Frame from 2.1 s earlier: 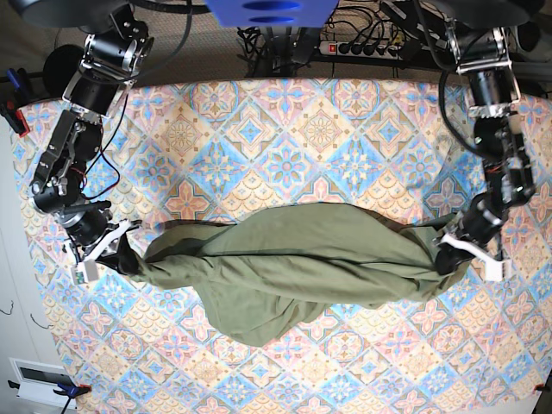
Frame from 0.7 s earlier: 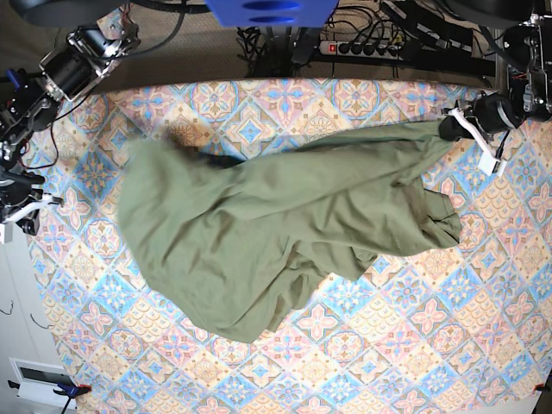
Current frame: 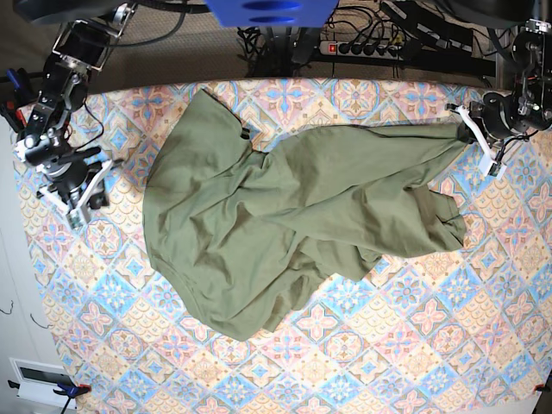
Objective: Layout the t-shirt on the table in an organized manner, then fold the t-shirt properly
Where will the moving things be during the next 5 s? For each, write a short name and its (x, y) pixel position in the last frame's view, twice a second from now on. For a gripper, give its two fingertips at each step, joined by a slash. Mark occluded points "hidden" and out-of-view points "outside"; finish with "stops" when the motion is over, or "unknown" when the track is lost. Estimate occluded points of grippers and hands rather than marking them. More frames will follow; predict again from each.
olive green t-shirt: (279, 210) (286, 204) (288, 202) (292, 201) (295, 221) (302, 253) (309, 316) (263, 371) (157, 369) (132, 358) (194, 361)
robot's left gripper: (460, 126)/(460, 126) (486, 127)/(485, 127) (487, 128)/(486, 127) (490, 136)/(489, 136) (499, 173)/(498, 173) (487, 261)/(487, 261) (495, 367)/(494, 367) outside outside outside (440, 344)/(437, 345)
robot's right gripper: (108, 190)/(99, 193) (146, 179)/(131, 183) (165, 188)/(152, 190) (167, 181)/(167, 181) (149, 229)/(148, 229) (112, 295)/(112, 295) (76, 405)/(76, 404) outside outside outside outside

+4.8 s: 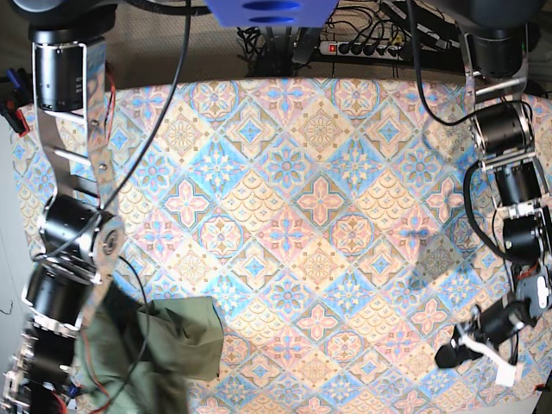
olive green t-shirt: (147, 354) (220, 362) (189, 337) (199, 294) (196, 276) (192, 257) (192, 247) (191, 244) (218, 216) (246, 177) (254, 185)
robot's left gripper: (437, 360)/(434, 361) (438, 335)/(435, 336) (369, 329)/(365, 329) (285, 309)/(281, 309) (250, 306)/(246, 305) (254, 309)/(250, 309) (234, 253)/(224, 248) (239, 226)/(237, 224) (283, 166)/(281, 164) (326, 186)/(325, 185) (388, 219)/(387, 219)
robot's right gripper: outside outside (110, 384)/(109, 384) (112, 275)/(111, 275) (161, 177)/(161, 178) (102, 131)/(101, 132) (124, 125)/(123, 126) (113, 132)/(112, 133) (94, 141)/(94, 141) (78, 147)/(77, 147) (62, 169)/(61, 169)

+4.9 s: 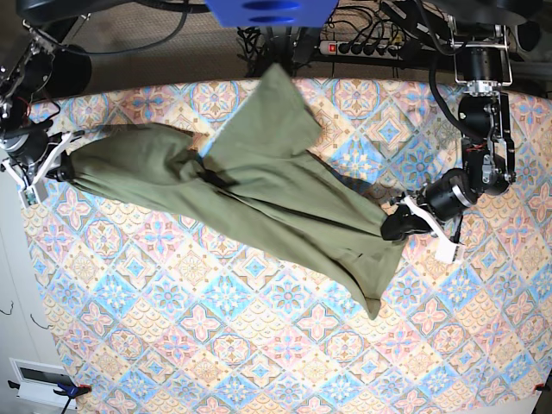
olive green t-shirt: (256, 185) (248, 184) (250, 184) (252, 184) (252, 184) (249, 167) (250, 151) (256, 150) (260, 152) (264, 158) (256, 210)
robot's left gripper: (383, 225)/(382, 225) (412, 235)/(400, 233) (374, 304)/(362, 306) (374, 302)/(354, 308) (343, 281)/(322, 283) (327, 246)/(326, 246) (366, 183)/(366, 183) (412, 199)/(384, 197) (422, 214)/(397, 219) (385, 209)/(383, 209) (419, 322)/(418, 323)
robot's right gripper: (69, 167)/(68, 167) (52, 167)/(51, 168) (73, 165)/(72, 165) (80, 171)/(79, 171) (80, 171)/(79, 171) (80, 173)/(79, 173) (79, 172)/(78, 172) (79, 172)/(78, 172) (79, 173)/(78, 173) (79, 172)/(78, 173) (65, 228)/(64, 228)

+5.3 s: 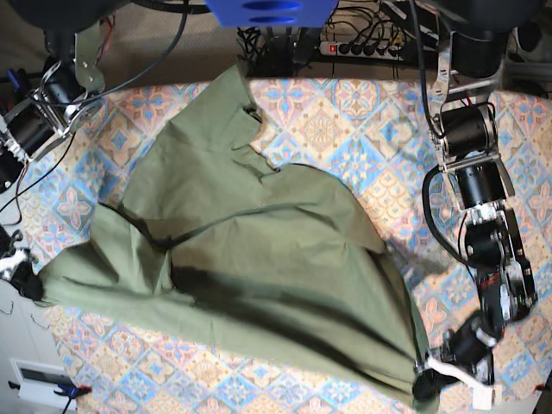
olive green t-shirt: (246, 258) (243, 349) (224, 390) (253, 324) (281, 259) (281, 239) (281, 219) (283, 214) (285, 213) (285, 213) (286, 206)
robot's left gripper: (416, 381)/(415, 381) outside outside (455, 311)/(454, 311) (441, 191)/(440, 191) (456, 180)/(454, 180) (454, 149)/(453, 149) (482, 147)/(460, 146) (465, 215)/(446, 221) (414, 231)/(391, 231) (451, 205)/(442, 203)
robot's right gripper: (45, 287)/(45, 287) outside outside (91, 294)/(90, 294) (112, 197)/(112, 197) (78, 190)/(77, 190) (102, 153)/(93, 156) (118, 187)/(108, 191) (160, 208)/(150, 211) (188, 183)/(180, 185) (184, 134)/(179, 137)

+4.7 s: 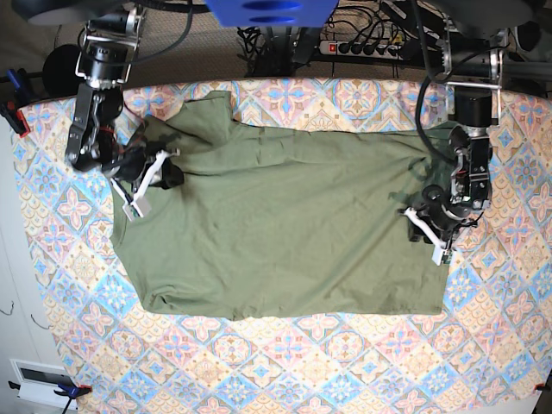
olive green t-shirt: (284, 213) (288, 201) (300, 197) (313, 193) (317, 191) stops
robot's left gripper: (425, 221)/(412, 220) (458, 200)/(449, 199) (483, 193)/(474, 195) (480, 184)/(471, 185) (493, 146)/(481, 148) (492, 136)/(479, 137) (493, 118)/(481, 119) (504, 110)/(492, 112) (509, 129)/(498, 132) (506, 122)/(495, 125) (495, 125)/(484, 129)
robot's right gripper: (180, 162)/(175, 164) (193, 124)/(188, 128) (142, 139)/(133, 144) (140, 133)/(128, 140) (144, 108)/(132, 114) (158, 106)/(147, 111) (164, 107)/(160, 108) (164, 107)/(162, 108) stops

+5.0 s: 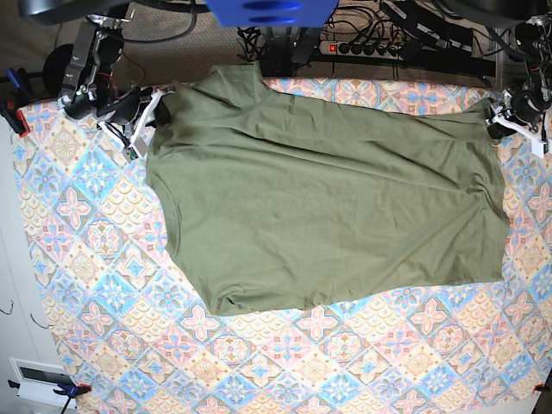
olive green t-shirt: (317, 191) (317, 191) (317, 191) (317, 193) (311, 185) (307, 180) (306, 180) (304, 183) (302, 186) stops
robot's left gripper: (495, 125)/(484, 129) (505, 129)/(487, 135) (489, 130)/(486, 131) (494, 133)/(494, 133) (486, 116)/(485, 115) (493, 88)/(493, 87) (497, 101)/(496, 100) (485, 138)/(484, 137) (481, 149)/(480, 149) (473, 144)/(458, 143) (485, 145)/(465, 144)
robot's right gripper: (167, 107)/(165, 108) (169, 108)/(167, 108) (170, 108)/(168, 109) (169, 108)/(167, 109) (139, 102)/(137, 102) (134, 86)/(132, 86) (130, 89)/(128, 90) (126, 135)/(124, 136) (124, 145)/(123, 146) (125, 141)/(112, 144) (122, 113)/(107, 118)

